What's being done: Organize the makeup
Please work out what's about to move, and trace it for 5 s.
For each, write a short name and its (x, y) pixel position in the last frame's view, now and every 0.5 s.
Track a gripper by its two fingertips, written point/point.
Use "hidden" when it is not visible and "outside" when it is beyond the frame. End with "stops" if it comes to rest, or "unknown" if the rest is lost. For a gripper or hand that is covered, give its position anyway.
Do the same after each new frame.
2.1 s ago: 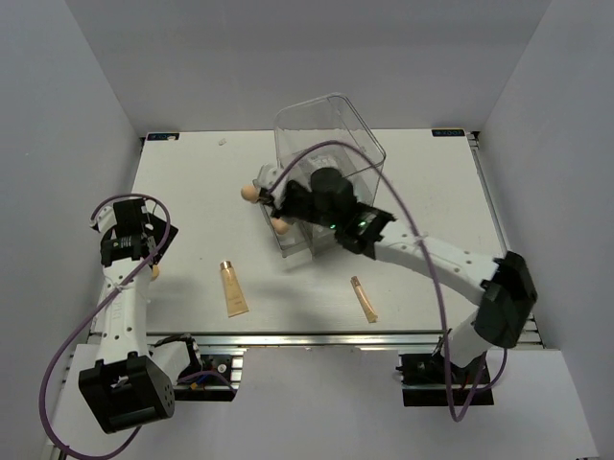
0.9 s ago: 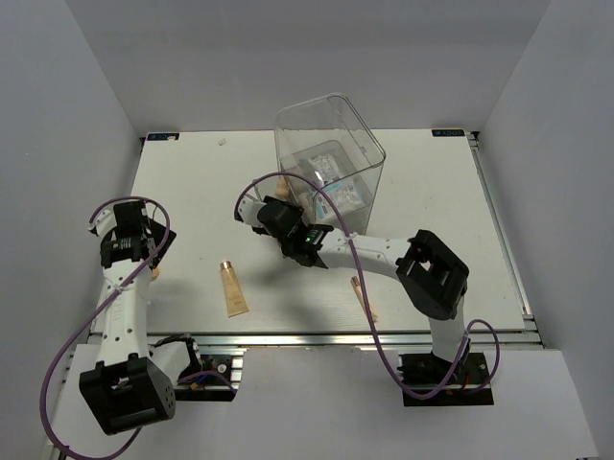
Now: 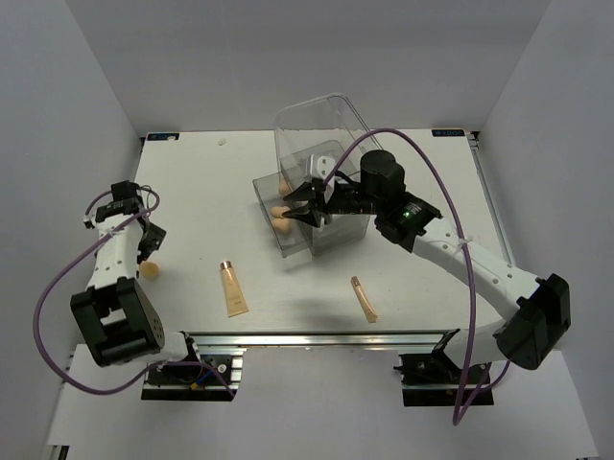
orange makeup sponge: (151, 271) (151, 270) (156, 260) (223, 220) (267, 192) (274, 189) (272, 196) (272, 199) (272, 198) (285, 194) (303, 186)
clear organizer drawer: (292, 211) (292, 211) (292, 211) (292, 211) (292, 211) (292, 211) (292, 211) (292, 211) (294, 209) (306, 204) (321, 199)
robot's left gripper: (134, 277)/(153, 251) (138, 281)/(158, 259) (151, 264)/(151, 264) (222, 197)/(222, 196) (278, 191)/(279, 190) (267, 190)/(276, 182) (262, 191)/(277, 180) (247, 191)/(247, 191) (254, 212)/(256, 210) (263, 206)/(275, 195) (276, 214)/(289, 202)
robot's right gripper: (282, 213)/(283, 199) (281, 193)/(283, 180) (280, 189)/(284, 178) (294, 168)/(298, 155) (317, 180)/(322, 168) (327, 173)/(334, 160) (328, 174)/(335, 160) (330, 174)/(337, 161) (333, 174)/(340, 160) stops

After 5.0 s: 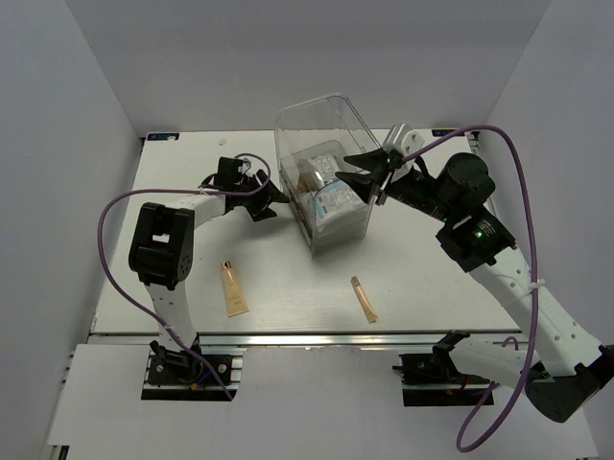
clear organizer drawer: (326, 210) (326, 210) (326, 210) (326, 210) (326, 210) (328, 210) (329, 210) (330, 210) (331, 210) (318, 213) (303, 218)
robot's left gripper: (277, 213)/(289, 201) (284, 207)/(290, 200) (288, 210)/(291, 206) (291, 214)/(291, 214) (287, 208)/(291, 204) (291, 210)/(295, 205) (297, 213)/(298, 211) (299, 214)/(300, 210) (300, 210)/(300, 210) (287, 216)/(287, 216) (271, 220)/(272, 217)
robot's right gripper: (336, 171)/(344, 158) (337, 171)/(345, 158) (339, 171)/(347, 158) (339, 171)/(347, 158) (340, 171)/(348, 157) (340, 171)/(348, 157) (340, 171)/(348, 157) (340, 171)/(348, 157) (340, 171)/(348, 157) (340, 171)/(347, 158) (333, 199)/(340, 180)

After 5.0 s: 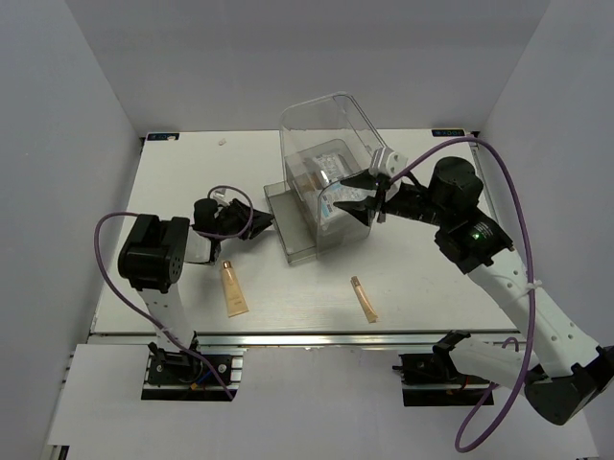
slim beige tube: (365, 299) (365, 299) (365, 299) (365, 299) (361, 294) (336, 283) hidden hidden (287, 218) stops
robot's left gripper: (270, 222)/(273, 216) (249, 203)/(265, 187) (217, 214)/(239, 199) (189, 218)/(215, 201) (182, 227)/(209, 209) (181, 256)/(209, 237) (190, 271)/(216, 252) (198, 270)/(222, 251) (209, 275)/(232, 257) (221, 287)/(243, 278) (228, 282)/(234, 280)
robot's right gripper: (333, 202)/(340, 182) (351, 269)/(349, 257) (359, 293)/(367, 278) (356, 293)/(366, 286) (356, 295)/(360, 291) (307, 276)/(307, 270) (252, 202)/(256, 198) (276, 187)/(285, 179) (262, 208)/(262, 207) (269, 207)/(269, 195) (278, 220)/(277, 206)

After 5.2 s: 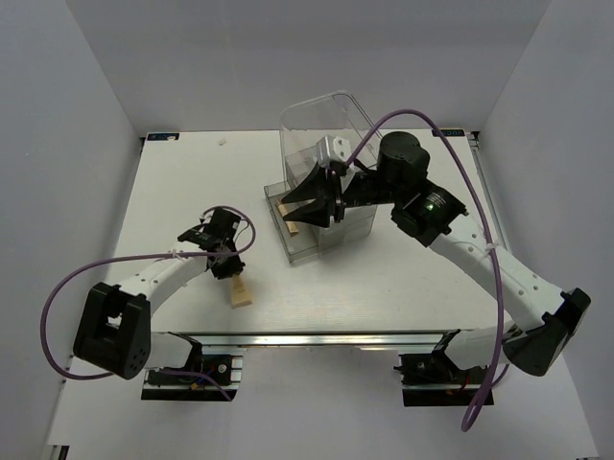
slim beige tube: (287, 218) (289, 216) (298, 209) (298, 206) (298, 206) (301, 205) hidden hidden hidden hidden hidden
wide beige tube: (239, 286) (276, 228) (290, 229) (293, 230) (293, 230) (303, 227) hidden hidden hidden hidden hidden
clear organizer drawer: (302, 218) (302, 218) (302, 218) (302, 218) (302, 218) (314, 214) (326, 210) stops
robot's left gripper: (232, 273)/(237, 271) (274, 215)/(278, 212) (288, 199)/(290, 197) (270, 213)/(270, 213) (269, 229)/(269, 229) (276, 231)/(287, 225) (284, 228)/(301, 217) (288, 221)/(288, 221) (258, 199)/(279, 187) (246, 173)/(269, 165) (244, 171)/(267, 163)
robot's right gripper: (283, 216)/(282, 200) (301, 205)/(301, 188) (321, 199)/(322, 182) (331, 193)/(334, 177) (334, 191)/(337, 175) (337, 189)/(340, 173) (339, 187)/(343, 171) (341, 188)/(345, 171) (344, 188)/(362, 159) (360, 168)/(388, 149) (363, 168)/(392, 150)

